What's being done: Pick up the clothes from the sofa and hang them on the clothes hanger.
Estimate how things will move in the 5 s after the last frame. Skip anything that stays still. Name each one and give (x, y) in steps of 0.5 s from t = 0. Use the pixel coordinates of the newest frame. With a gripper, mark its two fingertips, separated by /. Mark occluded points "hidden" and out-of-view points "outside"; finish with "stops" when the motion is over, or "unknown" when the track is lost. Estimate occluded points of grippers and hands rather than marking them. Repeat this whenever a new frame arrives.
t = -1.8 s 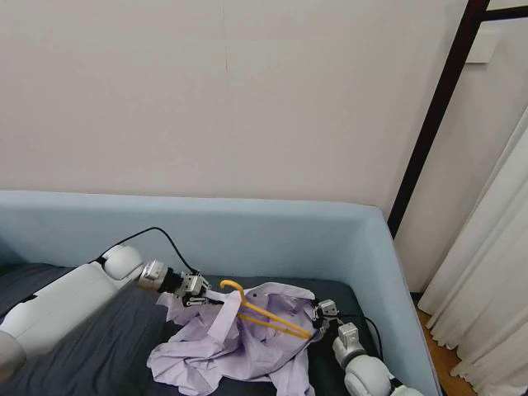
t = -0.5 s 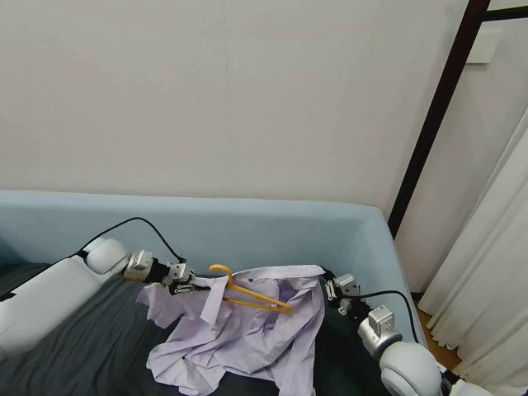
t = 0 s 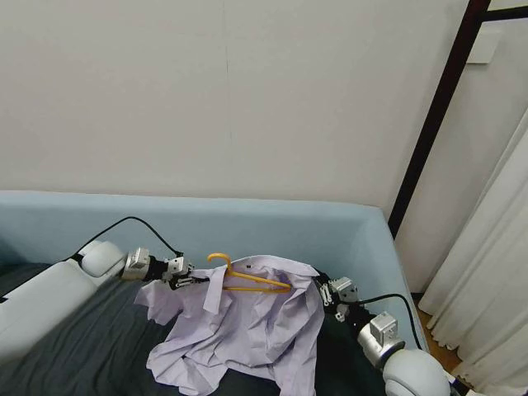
lavender shirt: (241, 322) (248, 323) (253, 320) (271, 294) (276, 279) (278, 279) (278, 284) (277, 288) (276, 291) (276, 292) (281, 291)
orange plastic hanger: (231, 279) (254, 285) (271, 268) (277, 230) (275, 207) (275, 206) (276, 213) (276, 219) (276, 224) (276, 228) (288, 229)
robot's left gripper: (209, 277)/(209, 278) (235, 284)/(235, 285) (253, 271)/(253, 271) (257, 231)/(257, 231) (253, 211)/(253, 211) (252, 207)/(252, 207) (258, 227)/(258, 228) (258, 229)/(258, 230) (254, 231)/(254, 232) (255, 235)/(255, 235) (264, 237)/(264, 237)
robot's right gripper: (315, 271)/(315, 271) (309, 267)/(309, 267) (284, 256)/(283, 256) (277, 262)/(277, 262) (288, 246)/(287, 247) (314, 259)/(296, 269) (326, 229)/(294, 233) (317, 238)/(293, 237) (312, 237)/(305, 237) (319, 230)/(319, 230) (324, 226)/(324, 226)

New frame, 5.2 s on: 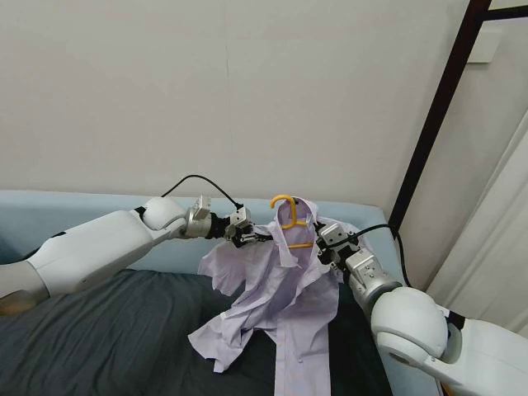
lavender shirt: (284, 290) (284, 290) (283, 295) (288, 302) (297, 310) (296, 313) (295, 312) (297, 305) (299, 285) (307, 282) (312, 285)
orange plastic hanger: (295, 229) (290, 228) (283, 234) (289, 244) (304, 255) (304, 260) (303, 262) (302, 253) (312, 221) (312, 215) (316, 218)
robot's left gripper: (272, 237)/(272, 237) (269, 236)/(269, 236) (259, 234)/(259, 234) (268, 245)/(268, 246) (286, 258)/(286, 259) (283, 262)/(283, 262) (281, 262)/(281, 263) (273, 245)/(271, 261) (253, 204)/(256, 236) (232, 208)/(253, 233) (260, 225)/(288, 244)
robot's right gripper: (316, 224)/(315, 224) (309, 229)/(302, 234) (341, 231)/(316, 249) (353, 240)/(332, 269) (358, 258)/(341, 283) (348, 269)/(341, 281) (341, 276)/(339, 279) (340, 269)/(339, 271) (345, 243)/(343, 244) (344, 239)/(342, 241) (350, 242)/(348, 243)

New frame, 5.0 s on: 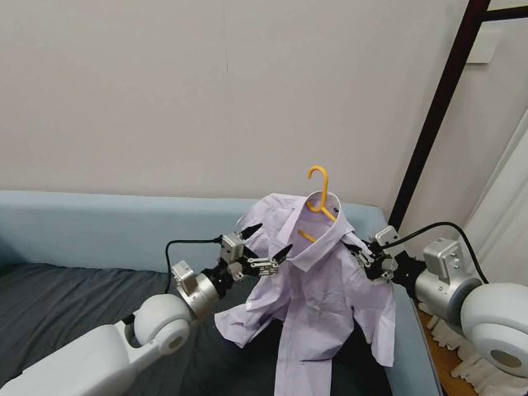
lavender shirt: (312, 285) (323, 276) (334, 267) (345, 257) (349, 252) (347, 252) (348, 251) (348, 247) (350, 249) (388, 241) (452, 221)
orange plastic hanger: (316, 218) (325, 203) (335, 188) (344, 172) (351, 165) (352, 164) (353, 166) (356, 162) (360, 164) (408, 146) (508, 109)
robot's left gripper: (260, 225)/(288, 244) (273, 228)/(296, 240) (291, 195)/(298, 198) (301, 163)/(302, 163) (305, 166)/(305, 166) (282, 180)/(299, 186) (234, 204)/(269, 212) (185, 263)/(220, 269) (154, 312)/(193, 315) (152, 328)/(190, 329) (152, 327)/(191, 328)
robot's right gripper: (350, 242)/(348, 243) (346, 245)/(344, 246) (360, 224)/(358, 225) (382, 200)/(379, 202) (393, 189)/(390, 190) (390, 193)/(387, 194) (389, 194)/(386, 195) (389, 192)/(386, 192) (392, 195)/(389, 196) (447, 177)/(443, 178) outside

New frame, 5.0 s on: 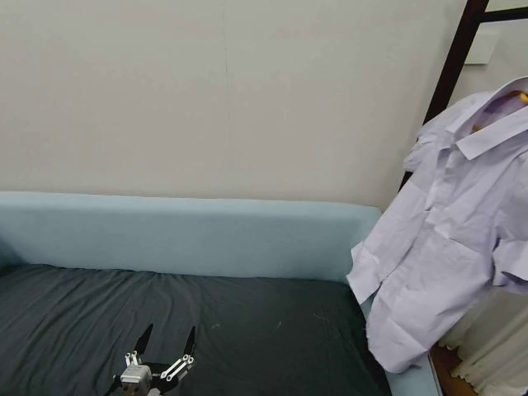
lavender shirt: (452, 221) (453, 219) (455, 217) (460, 195) (468, 154) (462, 155) (459, 148) (457, 155) (453, 159) (451, 163) (448, 165)
orange plastic hanger: (508, 109) (508, 118) (507, 128) (503, 115) (497, 74) (499, 54) (503, 45) (503, 50) (497, 57) (494, 60) (491, 61)
robot's right gripper: outside outside outside (519, 135)/(515, 135) (525, 106)/(521, 107) (526, 80)/(524, 81) (524, 71)/(520, 72) (514, 75)/(510, 76) (498, 86)/(493, 86) (496, 80)/(463, 86) (459, 100)/(415, 106)

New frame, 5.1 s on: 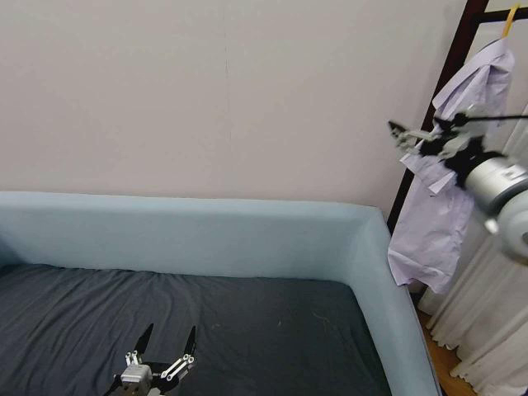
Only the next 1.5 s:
robot's right gripper: (428, 122)/(389, 125) (387, 234)/(356, 235) (449, 310)/(407, 311) (444, 330)/(399, 331)

